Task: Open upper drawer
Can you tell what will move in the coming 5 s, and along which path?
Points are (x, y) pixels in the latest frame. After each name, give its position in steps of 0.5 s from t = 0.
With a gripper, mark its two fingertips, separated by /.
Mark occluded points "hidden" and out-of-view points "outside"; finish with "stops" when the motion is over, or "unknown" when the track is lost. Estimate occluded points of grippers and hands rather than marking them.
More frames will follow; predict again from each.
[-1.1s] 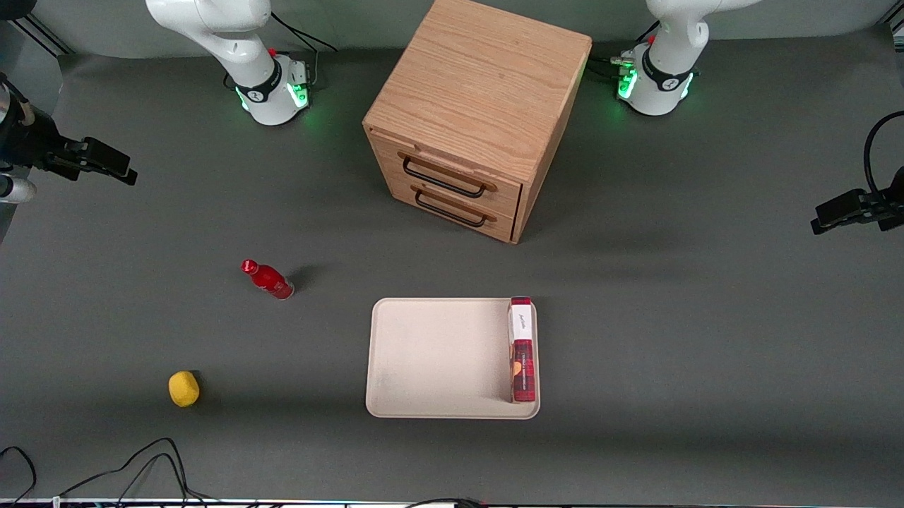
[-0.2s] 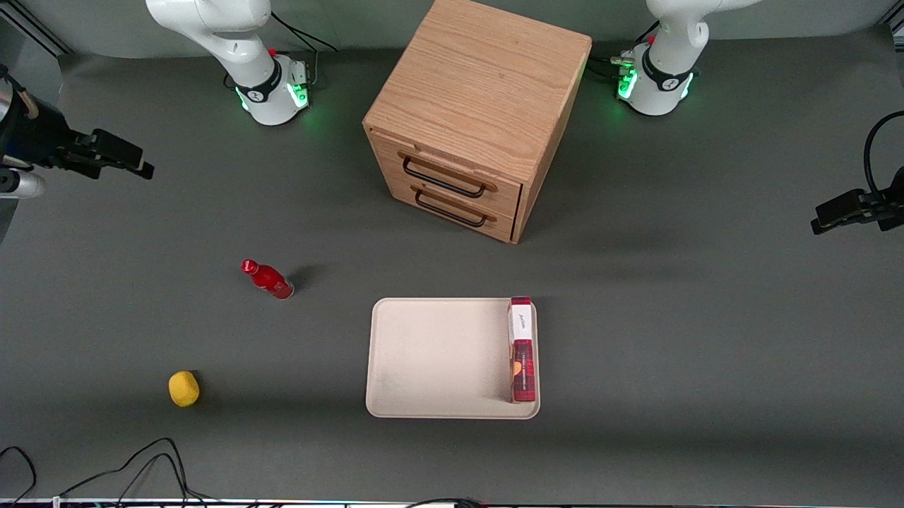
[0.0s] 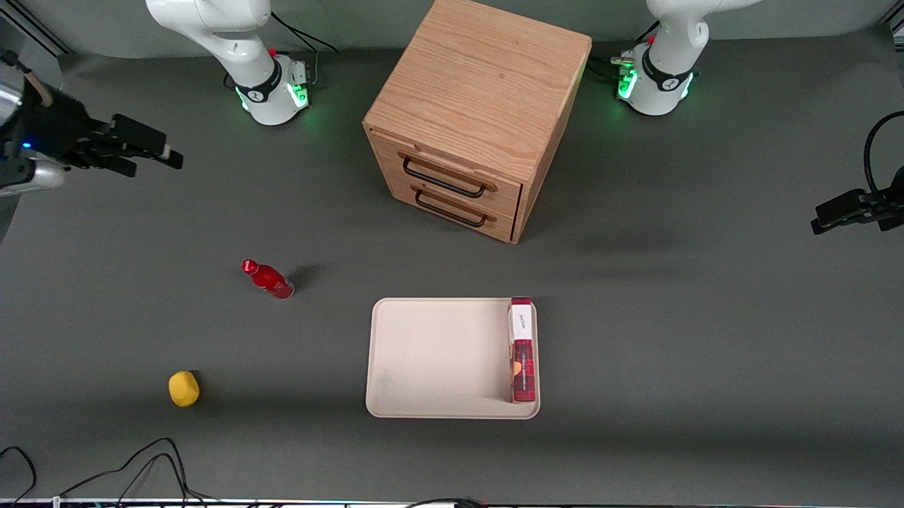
wooden upper drawer with black handle: (469, 124) (469, 124) (469, 124) (469, 124) (469, 124) (469, 124) (467, 131) (461, 147) (453, 164) (445, 179) (437, 194)
gripper: (140, 172)/(183, 164) (284, 175)/(325, 146) (372, 196)/(400, 157) (406, 217)/(431, 180) (415, 210)/(439, 173) (420, 208)/(444, 172) (416, 217)/(439, 181) (410, 237)/(435, 203) (401, 260)/(426, 227) (391, 279)/(417, 246) (385, 296)/(410, 263)

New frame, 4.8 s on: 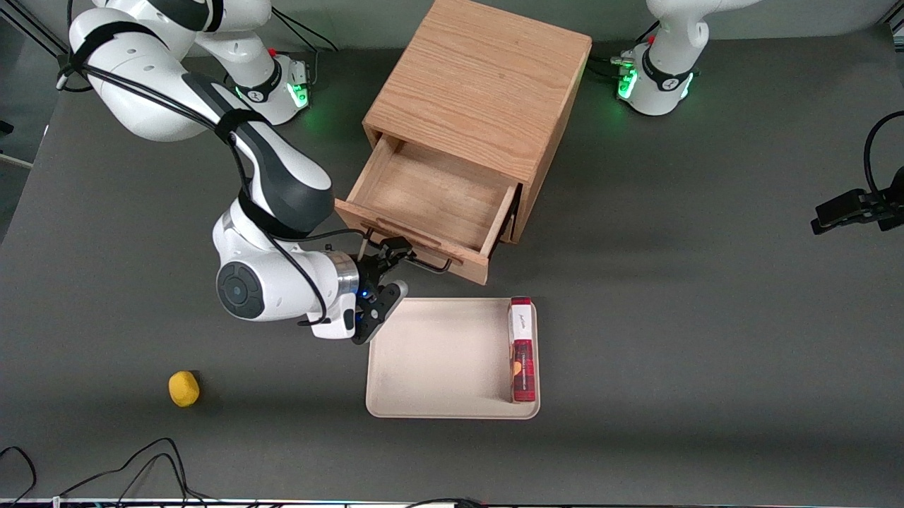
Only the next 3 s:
wooden upper drawer with black handle: (441, 186) (433, 202) (425, 218) (422, 224) stops
gripper: (388, 288)/(413, 255) (380, 306)/(405, 272) (367, 323)/(392, 289) (360, 342)/(387, 308) (351, 344)/(379, 307) (173, 282)/(226, 238) (113, 183)/(169, 167)

